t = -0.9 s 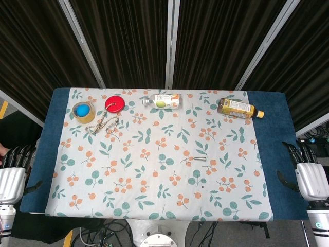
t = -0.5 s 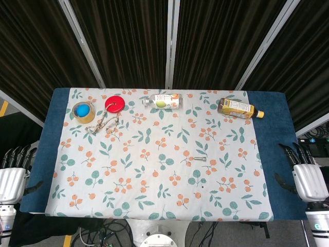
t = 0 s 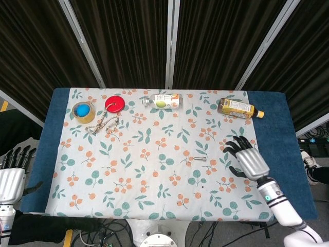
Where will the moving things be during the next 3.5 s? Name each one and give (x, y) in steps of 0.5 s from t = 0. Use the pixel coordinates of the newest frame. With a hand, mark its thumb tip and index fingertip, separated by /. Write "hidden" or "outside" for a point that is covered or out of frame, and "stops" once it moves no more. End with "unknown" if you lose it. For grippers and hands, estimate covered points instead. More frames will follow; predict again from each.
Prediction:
right robot hand: (230, 167)/(223, 151) (200, 161)/(195, 153) (197, 161)/(193, 155) (196, 160)/(194, 157) (199, 157)/(197, 154) (204, 155)/(202, 153) (205, 156)/(202, 154) (211, 154)/(206, 144)
human hand: outside outside outside outside (20, 145)/(16, 151) (22, 136)/(24, 141) (22, 135)/(25, 139) (21, 131)/(21, 142)

